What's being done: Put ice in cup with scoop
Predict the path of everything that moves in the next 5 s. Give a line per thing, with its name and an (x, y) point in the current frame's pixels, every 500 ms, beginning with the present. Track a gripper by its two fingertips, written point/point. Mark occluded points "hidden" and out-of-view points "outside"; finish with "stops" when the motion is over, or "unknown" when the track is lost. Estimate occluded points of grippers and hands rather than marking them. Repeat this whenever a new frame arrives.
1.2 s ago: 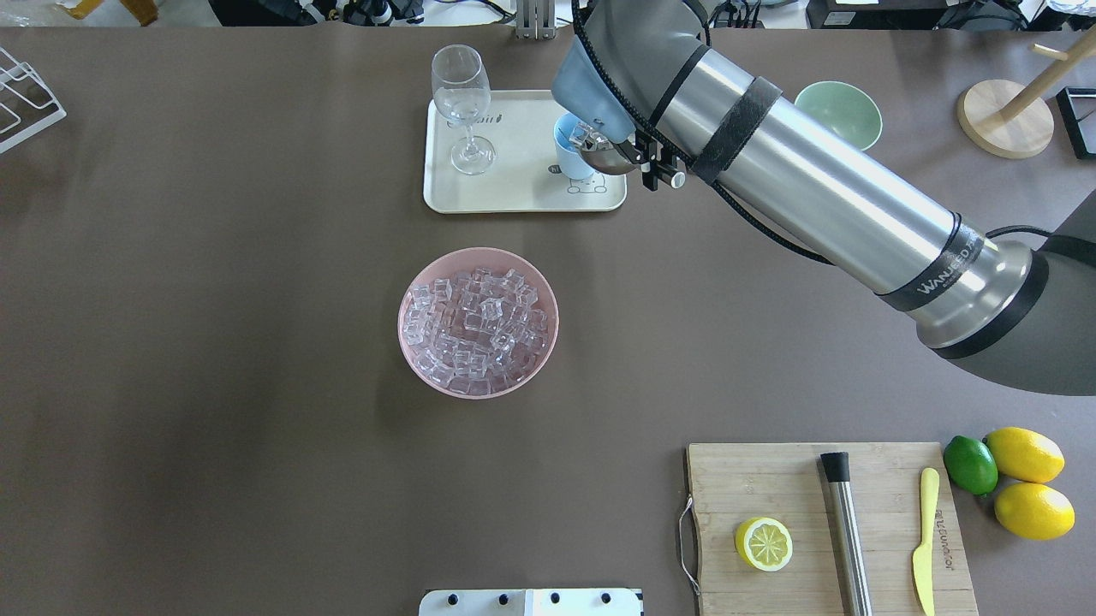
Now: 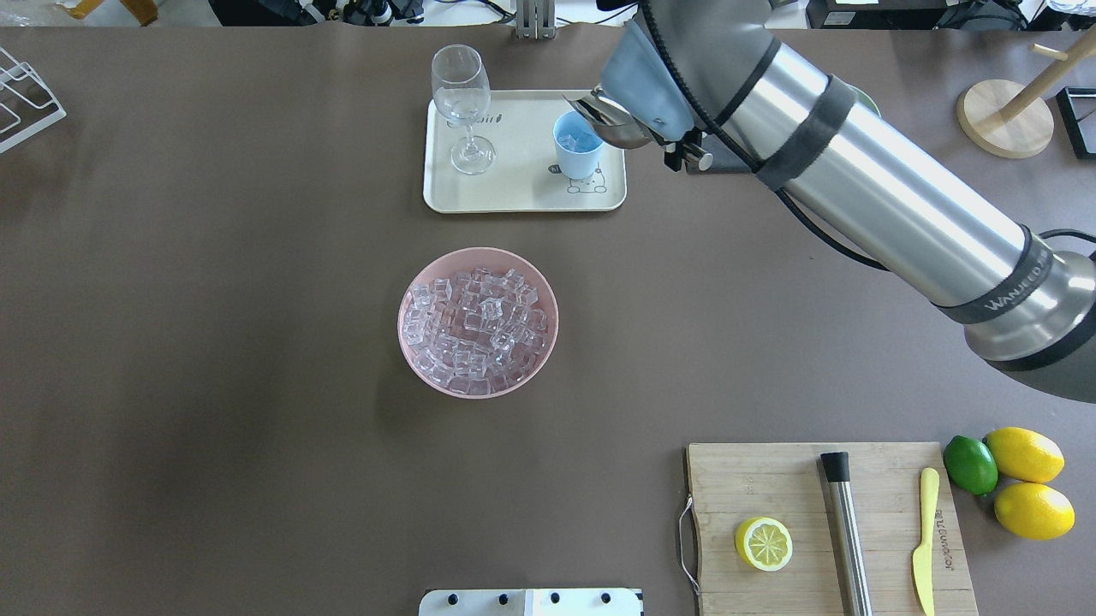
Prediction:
metal ice scoop: (628, 127) (721, 135) (773, 151) (793, 184) (798, 248) (784, 291) (775, 312) (771, 317) stops
robot's right gripper: (673, 170)/(687, 163) (769, 200)/(784, 192) (806, 222)/(823, 217) (811, 259)/(827, 256) (807, 325)/(824, 323) (791, 365)/(806, 364) (782, 383)/(796, 382) (776, 387)/(791, 386) (769, 388)/(788, 387) (748, 380)/(804, 376) (767, 339)/(833, 332)

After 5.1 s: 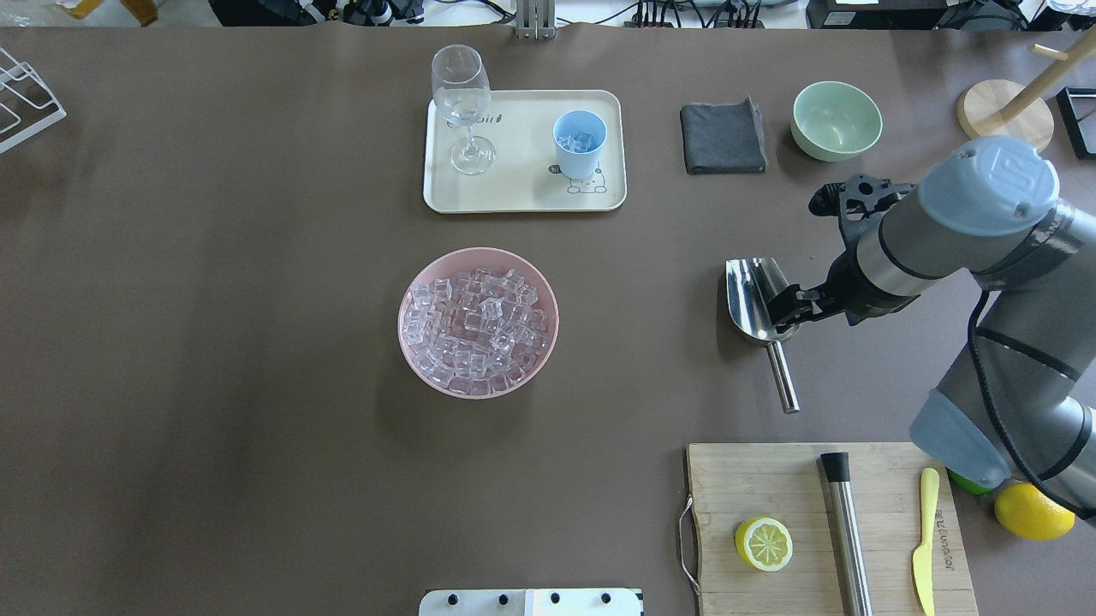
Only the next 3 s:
robot's right gripper: (779, 327)/(845, 319) (840, 277)/(905, 263) (884, 268)/(947, 249) (932, 257)/(999, 242) (1063, 269)/outside outside outside

